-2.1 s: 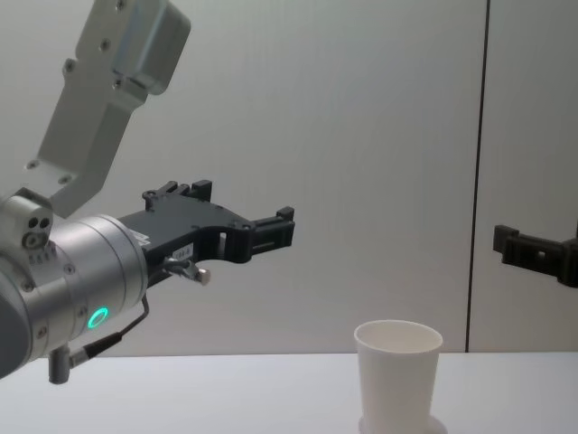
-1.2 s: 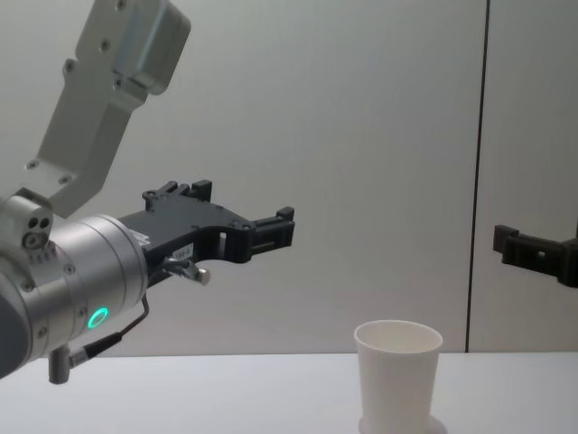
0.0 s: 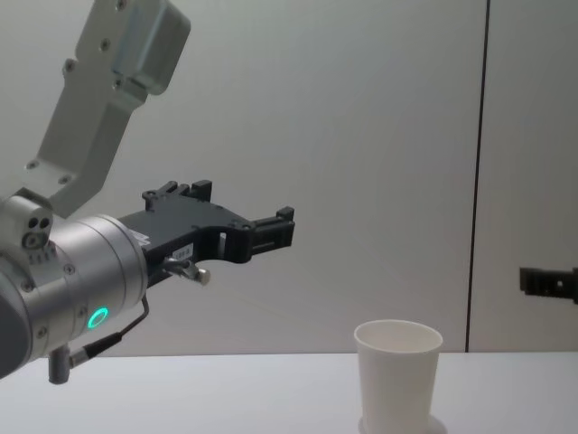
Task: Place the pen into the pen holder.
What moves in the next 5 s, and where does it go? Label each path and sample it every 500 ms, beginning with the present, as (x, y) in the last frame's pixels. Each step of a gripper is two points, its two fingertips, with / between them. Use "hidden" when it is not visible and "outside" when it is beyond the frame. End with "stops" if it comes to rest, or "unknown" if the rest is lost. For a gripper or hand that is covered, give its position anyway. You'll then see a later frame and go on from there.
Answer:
right gripper: (526, 276)/(576, 273) (550, 307)/(576, 306) outside outside outside outside (565, 432)/(576, 432) (572, 432)/(576, 432) outside outside (561, 366)/(571, 353)

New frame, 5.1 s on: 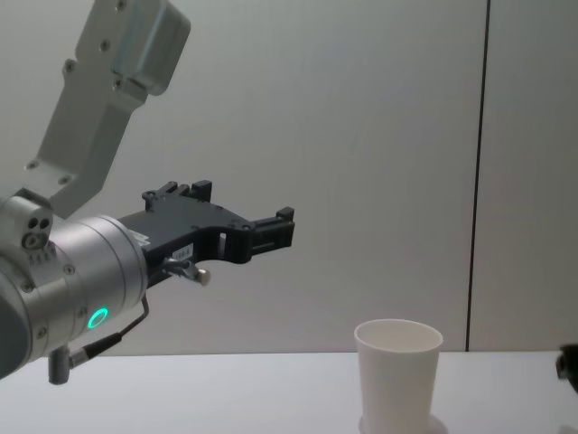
black marker with red ends: (576, 393) (573, 343) (554, 289) (517, 235) (464, 215) (437, 227) (424, 241) (414, 256) (404, 286) (390, 340) (383, 361)
right gripper: (561, 366)/(571, 353) (542, 298)/(555, 288) (522, 231)/(536, 227) (492, 176)/(508, 171) (447, 155)/(465, 149) (423, 168)/(442, 162) (410, 183)/(430, 177) (400, 198)/(419, 192) (390, 208)/(419, 203) (377, 216)/(429, 211) (380, 218)/(442, 215)

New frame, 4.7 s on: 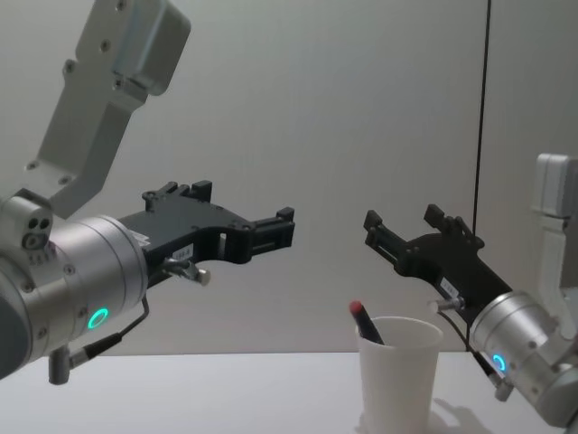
left gripper: (204, 187)/(286, 214) (204, 187)/(286, 214) (204, 187)/(286, 214) (204, 187)/(286, 214) (204, 187)/(286, 214) (204, 187)/(286, 214) (204, 187)/(286, 214) (197, 210)/(280, 234) (179, 253)/(264, 272) (161, 327)/(248, 340) (169, 395)/(255, 405)
right gripper: (372, 219)/(433, 214) (385, 218)/(447, 216) (419, 220)/(482, 219) (471, 232)/(539, 230) (524, 258)/(572, 255) outside outside outside outside outside outside

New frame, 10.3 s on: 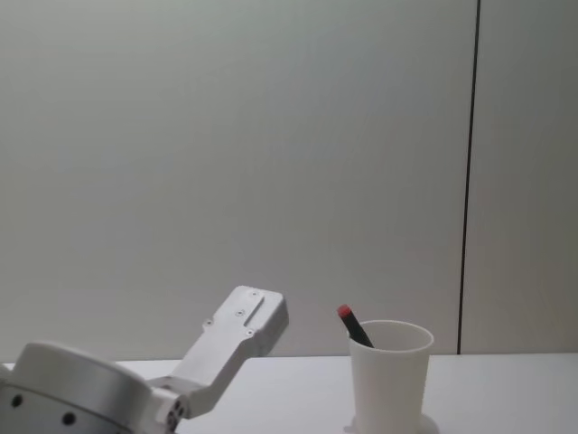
black and silver ballpoint pen: hidden hidden (222, 386) (257, 318) (310, 284) (374, 271) (439, 259) (467, 261) (506, 266) (532, 272) (543, 276)
left gripper: outside outside (199, 404)/(217, 410) (228, 341)/(245, 347) (277, 308)/(294, 314) (339, 296)/(356, 303) (401, 284)/(418, 292) (429, 283)/(446, 293) (465, 287)/(482, 298) (489, 293)/(508, 305) (499, 296)/(518, 309)

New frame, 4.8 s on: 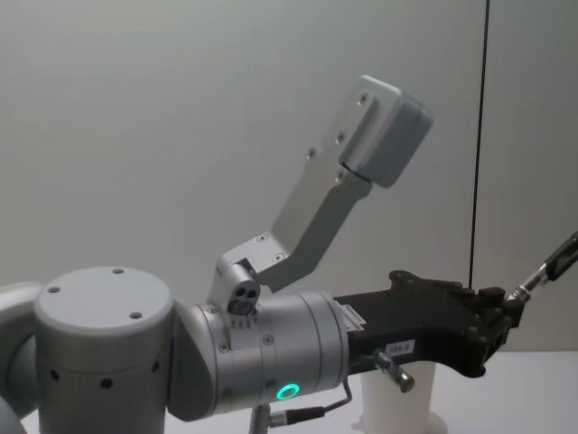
right gripper: outside outside outside outside outside outside outside outside (576, 291)/(567, 236) (565, 278)/(553, 224) (555, 273)/(539, 229)

